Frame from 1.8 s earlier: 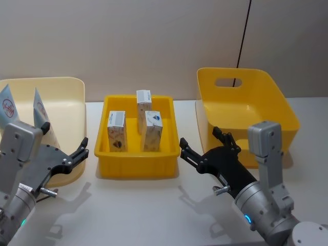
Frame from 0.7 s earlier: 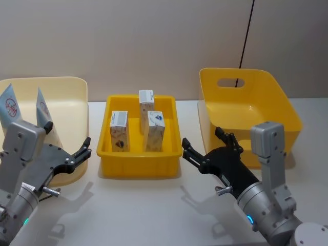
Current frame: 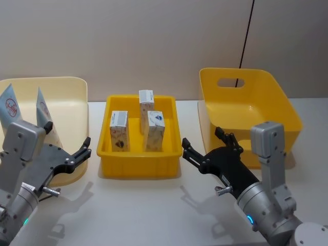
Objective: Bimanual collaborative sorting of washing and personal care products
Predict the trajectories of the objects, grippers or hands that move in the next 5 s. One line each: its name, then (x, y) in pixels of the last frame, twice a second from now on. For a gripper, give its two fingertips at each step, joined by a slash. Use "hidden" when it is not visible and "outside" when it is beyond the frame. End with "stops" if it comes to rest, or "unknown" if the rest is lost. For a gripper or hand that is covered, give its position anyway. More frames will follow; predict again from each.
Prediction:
blue and white cleanser tube: (46, 126) (46, 126) (46, 126) (46, 126) (46, 126) (46, 126) (45, 125) (45, 125) (48, 122) (52, 116) (56, 108)
left gripper: (50, 124)/(89, 139) (50, 124)/(89, 139) (47, 124)/(86, 139) (39, 124)/(77, 138) (27, 121)/(66, 131) (28, 115)/(66, 123) (31, 115)/(68, 122) (33, 118)/(65, 122) (43, 119)/(57, 121) (46, 111)/(60, 113) (51, 102)/(65, 105)

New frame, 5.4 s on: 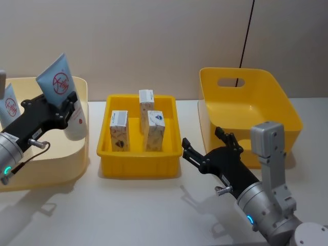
blue and white cleanser tube: (65, 97) (84, 99) (107, 107) (128, 119) (134, 124) (136, 126) stops
left gripper: (62, 92)/(74, 95) (82, 94)/(94, 99) (107, 102)/(117, 107) (129, 115)/(139, 121) (136, 120)/(147, 126) stops
right gripper: (185, 140)/(218, 129) (185, 140)/(218, 129) (185, 140)/(218, 129) (185, 141)/(218, 130) (186, 145)/(216, 132) (189, 150)/(213, 134) (182, 153)/(203, 133) (169, 155)/(187, 130) (152, 156)/(170, 129) (134, 157)/(151, 127) (123, 156)/(140, 128)

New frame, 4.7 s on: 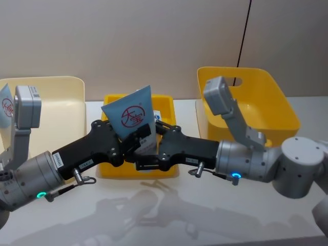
blue and white cleanser tube: (136, 127) (136, 127) (138, 128) (135, 126) (149, 128) (171, 127) (196, 113) (220, 88) (242, 67) (251, 70) (250, 77)
left gripper: (137, 121)/(148, 129) (135, 119)/(148, 128) (135, 118)/(152, 130) (132, 111)/(156, 137) stops
right gripper: (126, 157)/(145, 126) (120, 155)/(137, 129) (123, 151)/(132, 138) (124, 151)/(131, 139) (136, 152)/(146, 139) (155, 148)/(166, 137) (177, 130)/(190, 122) (201, 102)/(215, 95) (225, 80)/(240, 75) (237, 83)/(252, 80) (237, 90)/(253, 87)

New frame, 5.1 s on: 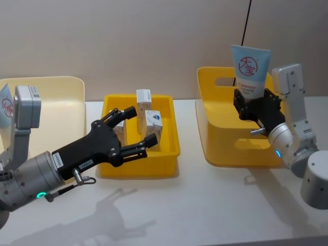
blue and white cleanser tube: (250, 78) (239, 99) (229, 119) (229, 121) stops
left gripper: (134, 111)/(155, 138) (134, 111)/(155, 138) (134, 111)/(155, 138) (135, 111)/(156, 138) (133, 112)/(155, 139) (120, 117)/(145, 140) (102, 120)/(131, 141) (81, 123)/(114, 141) (58, 124)/(95, 140) (50, 124)/(88, 139) (49, 124)/(87, 139)
right gripper: (237, 92)/(253, 89) (232, 94)/(257, 88) (228, 97)/(261, 88) (224, 93)/(257, 83) (220, 95)/(253, 85) (203, 116)/(236, 105) (188, 136)/(221, 124) (183, 139)/(216, 128) (180, 137)/(213, 125) (172, 131)/(204, 119) (160, 128)/(192, 117)

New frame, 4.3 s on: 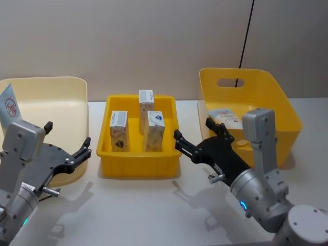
small white patterned soap box: (154, 131) (154, 131) (154, 131) (154, 131) (153, 131) (151, 131) (149, 129) (154, 110) (176, 78) (225, 64) (254, 81)
right gripper: (177, 133)/(209, 120) (165, 129)/(197, 118) (153, 126)/(185, 116) (142, 124)/(174, 114) (139, 125)/(167, 117) (137, 126)/(161, 119) (141, 122)/(156, 118) (146, 101)/(162, 98) (169, 71)/(185, 68) (217, 56)/(235, 54) (246, 72)/(263, 71)

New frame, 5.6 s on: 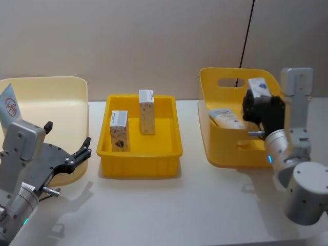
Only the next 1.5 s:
small white patterned soap box: (257, 104) (244, 125) (239, 132) (239, 132)
right gripper: (249, 93)/(265, 93) (235, 98)/(260, 97) (227, 101)/(261, 100) (225, 102)/(260, 101)

